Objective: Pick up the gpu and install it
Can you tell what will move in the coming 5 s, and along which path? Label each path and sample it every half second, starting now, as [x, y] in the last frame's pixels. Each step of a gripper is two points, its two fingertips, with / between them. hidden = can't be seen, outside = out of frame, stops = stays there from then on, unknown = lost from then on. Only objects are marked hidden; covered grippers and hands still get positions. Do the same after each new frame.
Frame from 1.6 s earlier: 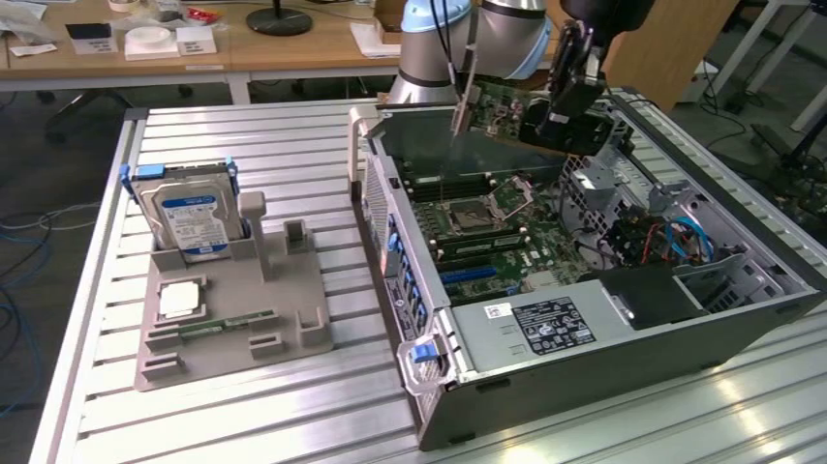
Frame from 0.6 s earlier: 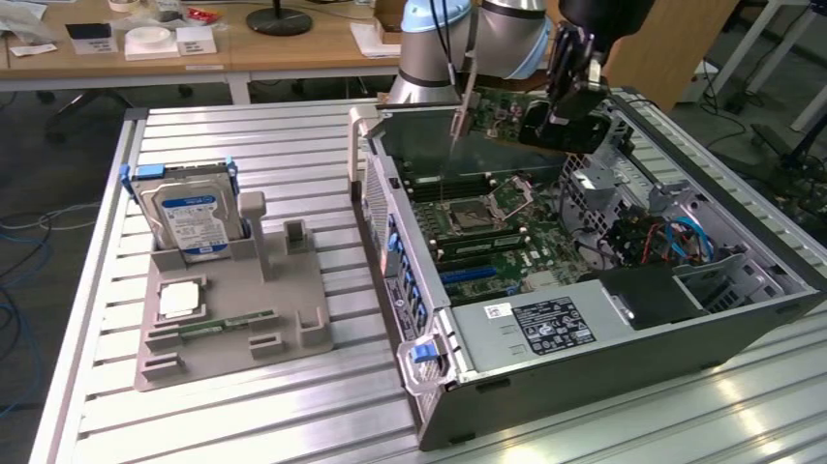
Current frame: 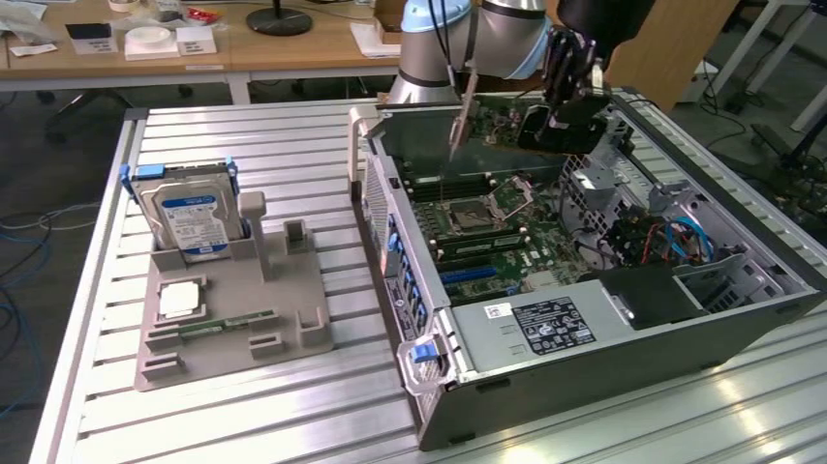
graphics card: [532, 125] [531, 129] [529, 132] [527, 135] [523, 141] [521, 148] [518, 155] [516, 162] [514, 167] [513, 171] [510, 175]
gripper: [542, 130]/[545, 140] [539, 133]/[543, 143] [539, 134]/[543, 145] [536, 138]/[542, 148] [533, 142]/[539, 153] [530, 147]/[536, 158] [529, 155]/[535, 166] [528, 160]/[533, 170] [527, 166]/[533, 177] [526, 170]/[532, 181] [525, 173]/[531, 184]

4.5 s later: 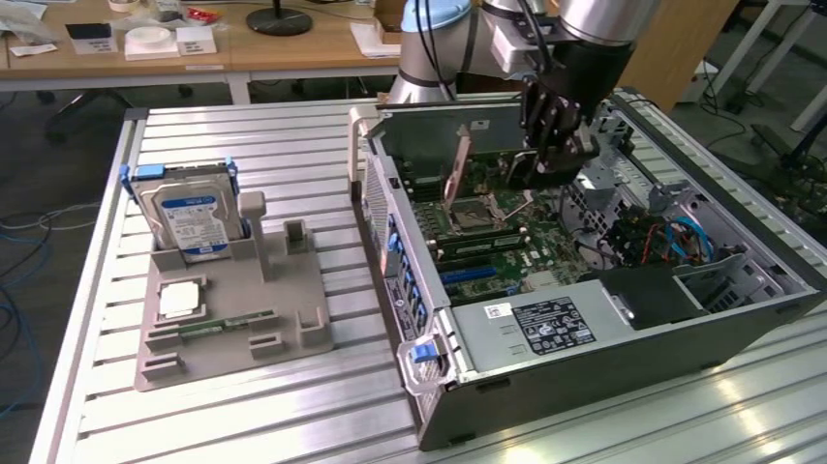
graphics card: [513, 171] [510, 175] [507, 179] [505, 183] [503, 188] [502, 192] [500, 196] [498, 201] [496, 206] [493, 210] [491, 214]
gripper: [526, 170]/[532, 181] [525, 173]/[531, 184] [519, 177]/[525, 188] [517, 182]/[522, 193] [517, 187]/[523, 197] [513, 190]/[518, 201] [512, 194]/[517, 205] [511, 198]/[516, 209] [507, 202]/[513, 213] [506, 207]/[511, 218] [502, 210]/[507, 221]

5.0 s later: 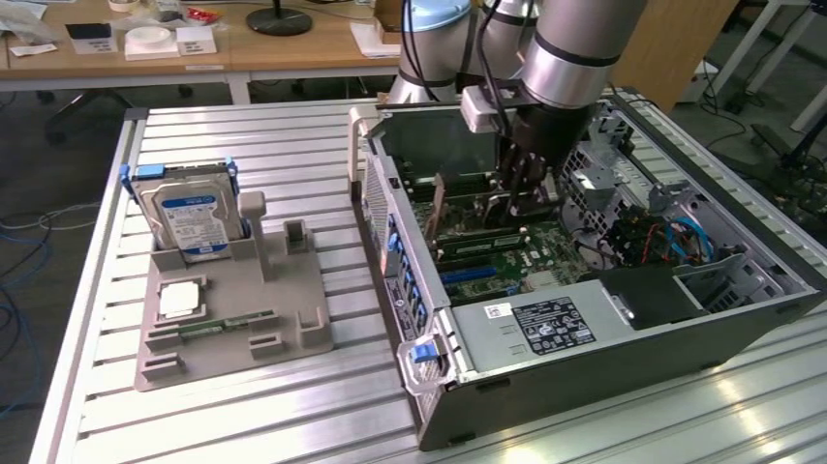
graphics card: [491, 214] [490, 219] [488, 224] [487, 227] [486, 230] [485, 233] [484, 235] [483, 238] [481, 240] [479, 243] [476, 247]
gripper: [502, 210]/[507, 221] [502, 215]/[507, 226] [503, 221]/[508, 232] [499, 225]/[504, 237] [498, 230]/[504, 241] [497, 231]/[502, 242] [496, 233]/[501, 244] [496, 235]/[501, 246] [494, 237]/[499, 248] [492, 240]/[497, 251] [490, 243]/[495, 254]

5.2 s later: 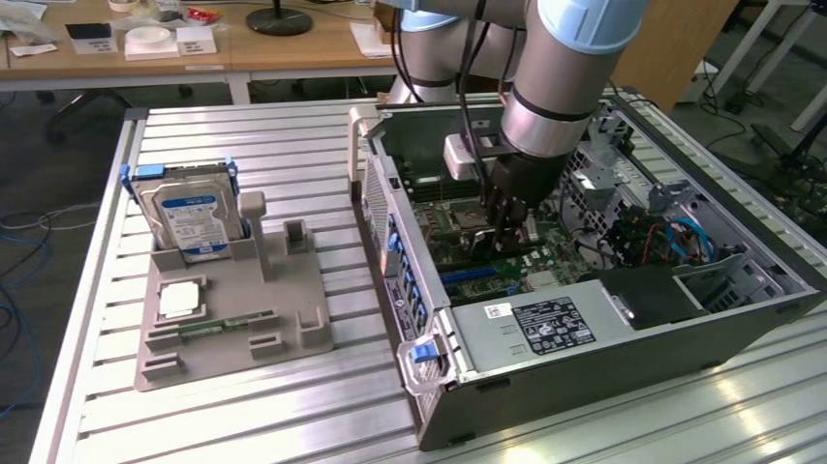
gripper: [489, 244]/[493, 255] [486, 247]/[491, 258] [486, 249]/[490, 260] [486, 251]/[490, 262] [485, 253]/[489, 265] [483, 255]/[487, 266] stops

